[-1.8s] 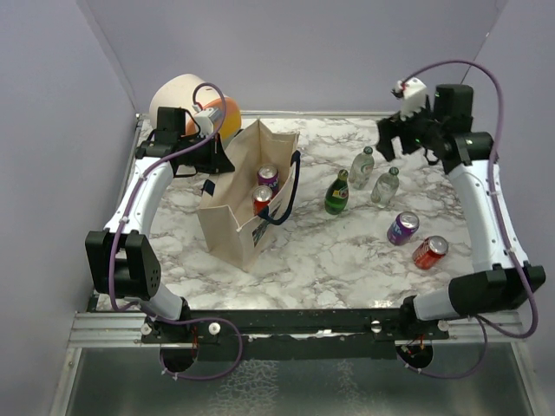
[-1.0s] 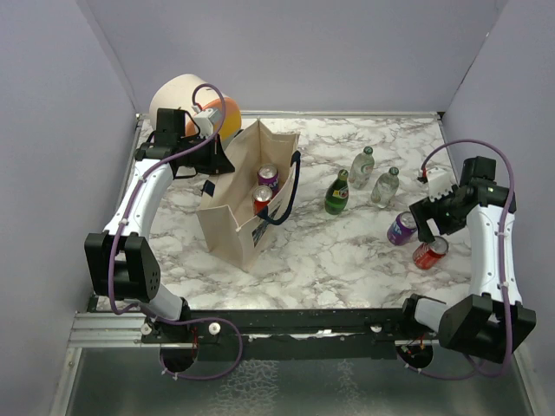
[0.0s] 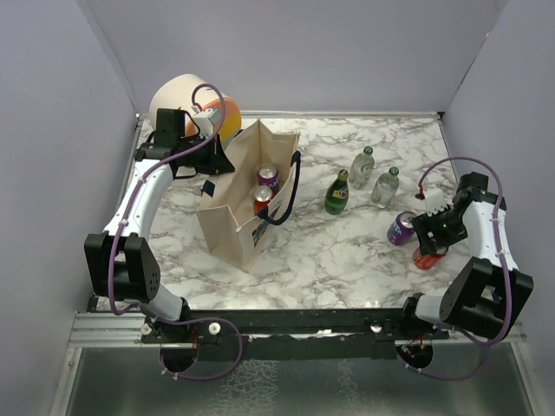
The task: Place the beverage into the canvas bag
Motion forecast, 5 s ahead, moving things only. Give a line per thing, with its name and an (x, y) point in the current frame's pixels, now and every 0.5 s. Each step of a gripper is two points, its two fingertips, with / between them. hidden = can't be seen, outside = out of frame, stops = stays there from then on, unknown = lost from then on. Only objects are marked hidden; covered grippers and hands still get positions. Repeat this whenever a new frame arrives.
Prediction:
red cola can: (430, 252) (439, 233) (456, 173) (390, 123) (297, 131) (256, 153) (248, 193) (247, 212) (249, 212) (255, 188) (259, 171)
left gripper: (233, 170)/(230, 172) (233, 170)/(230, 172) (233, 170)/(230, 172) (233, 170)/(230, 172) (233, 171)/(230, 174) (233, 172)/(230, 174) (233, 172)/(230, 174) (234, 170)/(230, 174) (235, 168)/(230, 172) (228, 183)/(217, 192) (229, 203)/(217, 216)
right gripper: (419, 238)/(429, 255) (430, 220)/(439, 235) (449, 163)/(456, 179) (390, 115)/(400, 137) (301, 122)/(314, 145) (262, 143)/(274, 165) (249, 182)/(265, 200) (246, 200)/(263, 217) (247, 200)/(265, 218) (256, 174)/(269, 193) (262, 157)/(272, 176)

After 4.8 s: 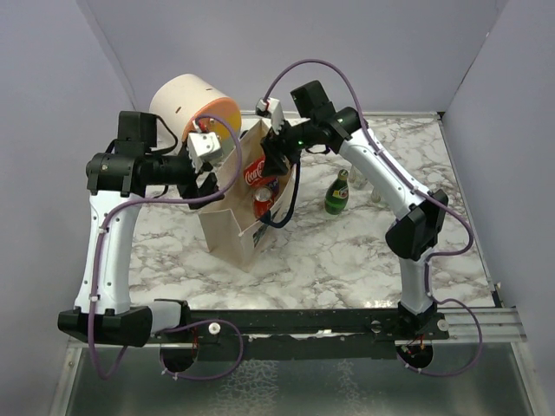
red cola can: (259, 171) (259, 172) (259, 179) (255, 182) (250, 189) (243, 200) (240, 203) (238, 208) stops
left gripper: (223, 192)/(208, 205) (239, 218)/(229, 231) (243, 224)/(234, 236) (245, 225)/(238, 237) (246, 227)/(240, 237) (247, 226)/(242, 236) (247, 226)/(242, 236) (246, 227)/(241, 237) stops
right gripper: (262, 157)/(272, 176) (262, 159)/(272, 177) (261, 165)/(273, 181) (257, 168)/(270, 185) (250, 175)/(264, 192) (239, 187)/(255, 202) (234, 192)/(251, 205) (232, 197)/(249, 208) stops

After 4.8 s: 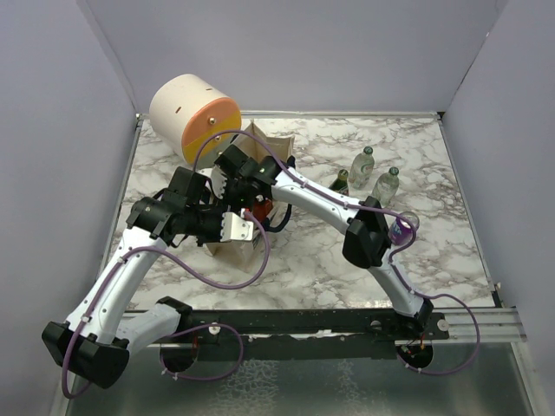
left gripper: (244, 230)/(239, 239) (244, 230)/(239, 239) (244, 230)/(239, 239) (244, 229)/(239, 238) (241, 224)/(234, 238) (231, 226)/(212, 249) (217, 208)/(205, 233) (216, 195)/(205, 213) (214, 192)/(207, 202) stops
right gripper: (230, 199)/(246, 210) (232, 198)/(248, 208) (232, 198)/(249, 208) (231, 199)/(247, 210) (233, 198)/(250, 209) (235, 202)/(252, 214) (234, 204)/(252, 218) (233, 204)/(251, 219) (233, 203)/(251, 218) (232, 205)/(251, 219) (227, 209)/(245, 222)

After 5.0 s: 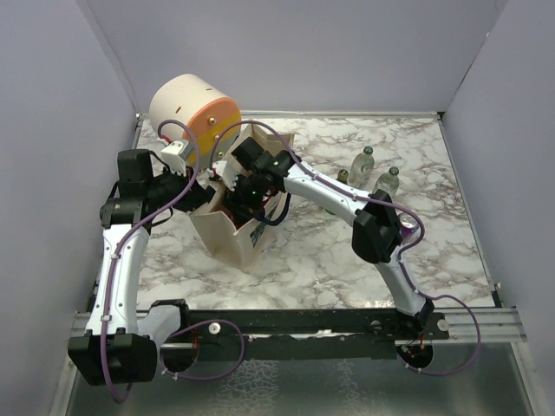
left gripper: (213, 191)/(206, 201) (212, 192)/(206, 201) (211, 192)/(206, 202) (211, 192)/(206, 202) (211, 192)/(206, 202) (212, 190)/(206, 201) (213, 185)/(206, 196) (213, 183)/(206, 194) (217, 182)/(207, 195) (218, 173)/(211, 192) (223, 168)/(211, 187)
right gripper: (227, 209)/(245, 222) (225, 211)/(244, 224) (223, 211)/(243, 223) (219, 206)/(241, 221) (219, 195)/(238, 215) (223, 181)/(241, 200) (240, 158)/(259, 174) (271, 142)/(290, 159) (319, 146)/(333, 165) (332, 175)/(345, 188) (334, 177)/(347, 188)

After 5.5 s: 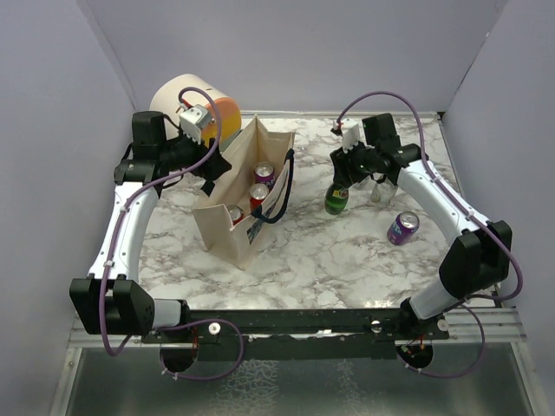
green glass bottle: (337, 193) (337, 193) (339, 180) (338, 145) (328, 120) (314, 118) (287, 125) (279, 143) (278, 161) (282, 171) (283, 165)
left gripper: (231, 166)/(213, 182) (234, 167)/(217, 182) (252, 171)/(234, 184) (271, 182)/(253, 192) (279, 194)/(264, 200) (281, 199)/(267, 203) (282, 201)/(269, 205) (281, 207)/(266, 211) (271, 207)/(255, 215) (257, 200)/(240, 213) (249, 190)/(234, 203)
right gripper: (335, 179)/(346, 186) (336, 180)/(346, 186) (338, 165)/(348, 171) (339, 128)/(349, 136) (324, 100)/(338, 109) (307, 96)/(323, 107) (281, 103)/(298, 114) (271, 122)/(288, 130) (272, 140)/(288, 147) (280, 150)/(293, 157) (281, 146)/(294, 154)

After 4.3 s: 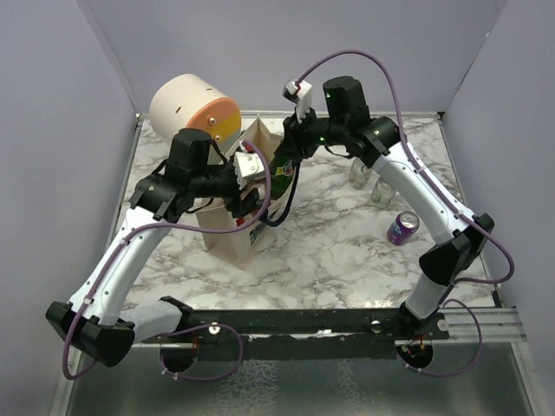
green glass bottle: (282, 172) (282, 167) (283, 162) (276, 161) (257, 166) (248, 169) (245, 172) (243, 172) (241, 170) (238, 165) (235, 163)
left gripper: (259, 203)/(242, 216) (251, 193)/(236, 206) (243, 184)/(230, 196) (237, 178)/(226, 190) (233, 176)/(223, 189) (222, 177)/(213, 192) (216, 175)/(207, 191) (216, 173)/(205, 190) stops
right gripper: (279, 152)/(293, 159) (280, 148)/(294, 155) (281, 144)/(295, 151) (274, 142)/(287, 150) (253, 145)/(267, 152) (241, 147)/(255, 153) (234, 150)/(250, 155) (231, 150)/(247, 156) (229, 149)/(246, 155) (225, 143)/(243, 151) (220, 141)/(239, 149)

